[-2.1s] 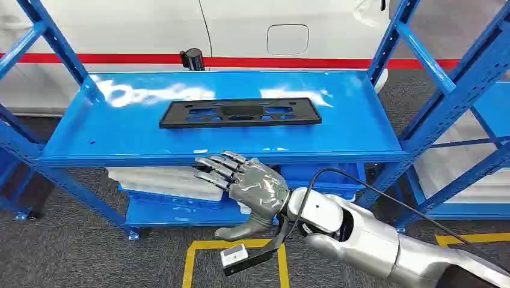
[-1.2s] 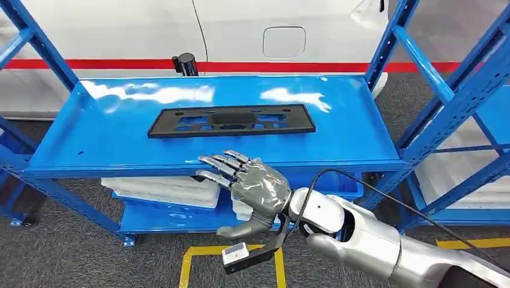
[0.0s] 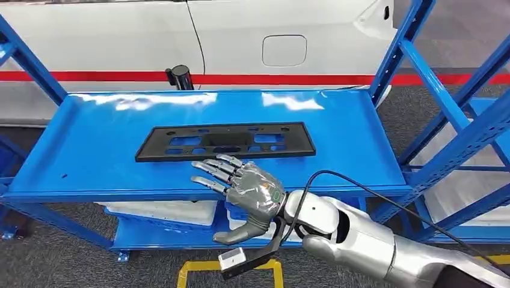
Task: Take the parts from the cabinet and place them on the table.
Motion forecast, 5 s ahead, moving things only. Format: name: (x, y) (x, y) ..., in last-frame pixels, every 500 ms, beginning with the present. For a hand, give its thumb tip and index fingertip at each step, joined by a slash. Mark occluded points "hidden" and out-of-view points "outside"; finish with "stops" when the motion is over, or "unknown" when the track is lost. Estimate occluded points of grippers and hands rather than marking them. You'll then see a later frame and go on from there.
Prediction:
black license plate holder: (226, 142) (209, 147) (216, 154) (207, 165) (220, 173) (213, 176) (224, 173) (222, 168) (179, 147) (186, 117) (235, 119)
right robot hand: (214, 237)/(191, 178) (212, 240)/(190, 181) (210, 239)/(188, 180) (210, 239)/(186, 180) (213, 233)/(187, 180) (228, 215)/(195, 181) (227, 190)/(207, 173) (232, 181)/(222, 169) (218, 173)/(208, 154) (215, 169)/(225, 147) (240, 198)/(263, 172)

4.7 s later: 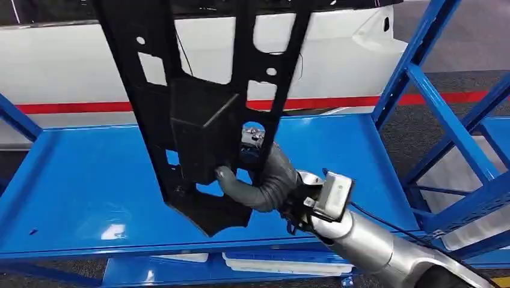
black license plate holder: (210, 106) (253, 127) (252, 130) (252, 132) (254, 133) (260, 131) (264, 129) (265, 130) (268, 128) stops
right robot hand: (220, 170)/(244, 149) (253, 217)/(276, 188) (252, 222)/(275, 193) (251, 226)/(274, 199) (252, 228)/(275, 201) (256, 224)/(279, 198) (259, 224)/(282, 196) (261, 226)/(284, 198) (263, 223)/(286, 196) stops

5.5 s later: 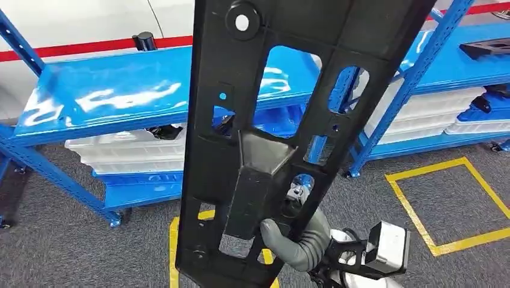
black license plate holder: (273, 127) (277, 124) (274, 126) (289, 127) (302, 130) (308, 133) (308, 144) (310, 149) (312, 154) (317, 150) (320, 145)
right robot hand: (266, 223)/(290, 195) (269, 219)/(292, 192) (269, 222)/(291, 195) (277, 225)/(301, 199) (284, 230)/(310, 205) (290, 232)/(316, 208) (290, 244)/(316, 218) (291, 249)/(316, 223) (292, 254)/(317, 228) (294, 251)/(320, 226) (296, 249)/(323, 224)

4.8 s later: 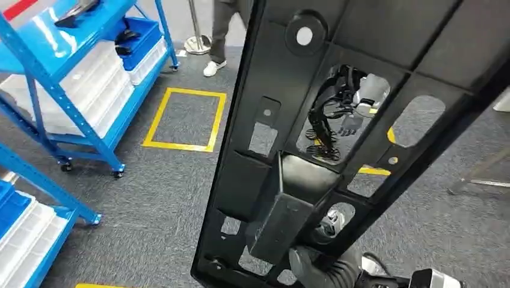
black license plate holder: (320, 148) (320, 141) (323, 133) (336, 137) (351, 143) (358, 148) (357, 151) (350, 142) (343, 131) (337, 125) (332, 124)
right robot hand: (296, 251)/(323, 225) (296, 247)/(324, 221) (299, 238)/(328, 213) (308, 245)/(335, 220) (315, 247)/(342, 225) (317, 249)/(344, 227) (315, 248)/(342, 227) (312, 237)/(338, 216) (310, 226)/(336, 206) (308, 219)/(333, 201) (306, 215)/(331, 197)

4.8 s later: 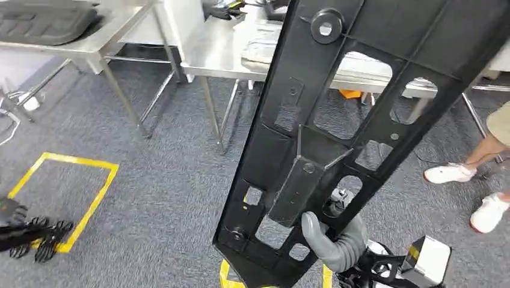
black license plate holder: (335, 126) (328, 121) (327, 124) (325, 126) (318, 128) (315, 129) (319, 127) (313, 130) stops
right robot hand: (308, 216)/(333, 199) (303, 213)/(328, 195) (303, 215)/(328, 196) (302, 218)/(327, 199) (299, 216)/(324, 197) (296, 218)/(322, 197) (299, 216)/(324, 197) (295, 220)/(320, 200) stops

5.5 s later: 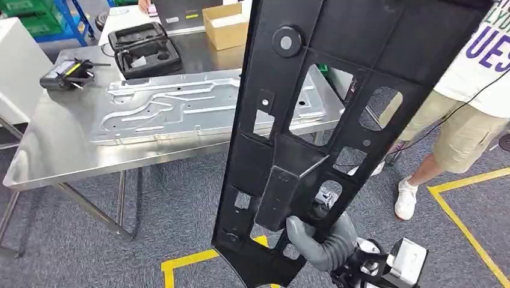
black license plate holder: (308, 132) (306, 133) (304, 133) (302, 133) (301, 132) (300, 131) (286, 117) (279, 110) (292, 114) (308, 128) (298, 137)
right robot hand: (292, 220)/(317, 198) (290, 221)/(316, 198) (289, 222)/(315, 198) (288, 222)/(314, 198) (287, 221)/(313, 198) (287, 220)/(313, 197) (289, 196)/(314, 174) (308, 171)/(319, 144) (330, 152)/(321, 125) (327, 151)/(310, 132) (315, 155)/(298, 139)

